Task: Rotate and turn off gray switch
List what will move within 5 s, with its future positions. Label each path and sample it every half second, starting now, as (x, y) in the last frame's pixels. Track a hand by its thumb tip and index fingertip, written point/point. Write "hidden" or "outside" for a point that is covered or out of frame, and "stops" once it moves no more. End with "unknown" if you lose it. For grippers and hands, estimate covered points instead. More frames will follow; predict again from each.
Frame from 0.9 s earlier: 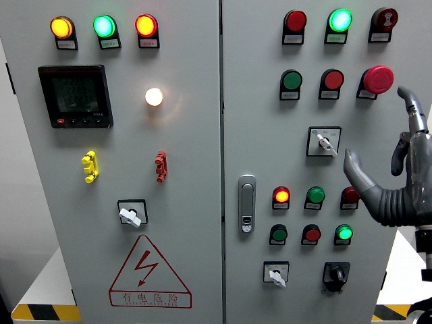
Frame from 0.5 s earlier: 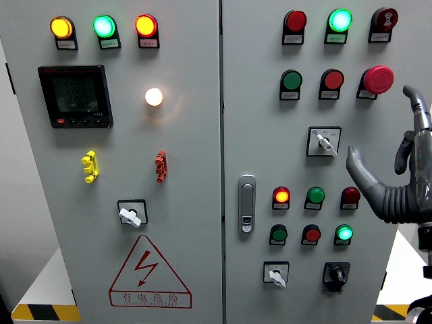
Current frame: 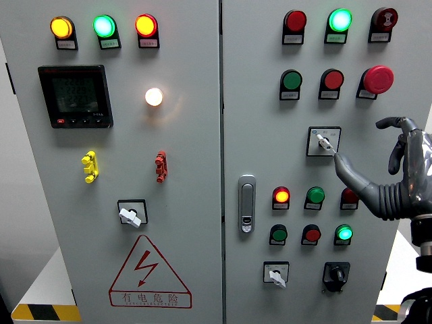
gray robot hand: (337, 155)/(377, 125) (329, 150)/(363, 151) (316, 152)/(349, 152) (308, 152)/(340, 152) (307, 150)/(338, 151) (310, 147)/(338, 151) (313, 145)/(336, 151) (315, 143)/(334, 152) (317, 141)/(334, 152) (320, 138)/(333, 153) (326, 135)/(334, 149)

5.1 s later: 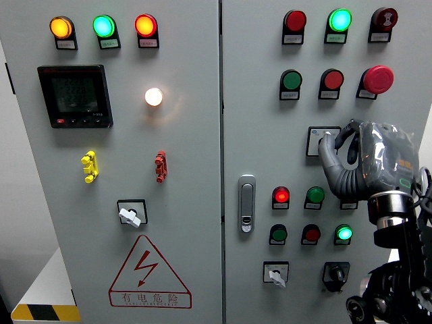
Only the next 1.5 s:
gray robot hand: (328, 134)/(335, 146) (349, 132)/(351, 136) (366, 146)/(381, 117) (355, 168)/(403, 106)

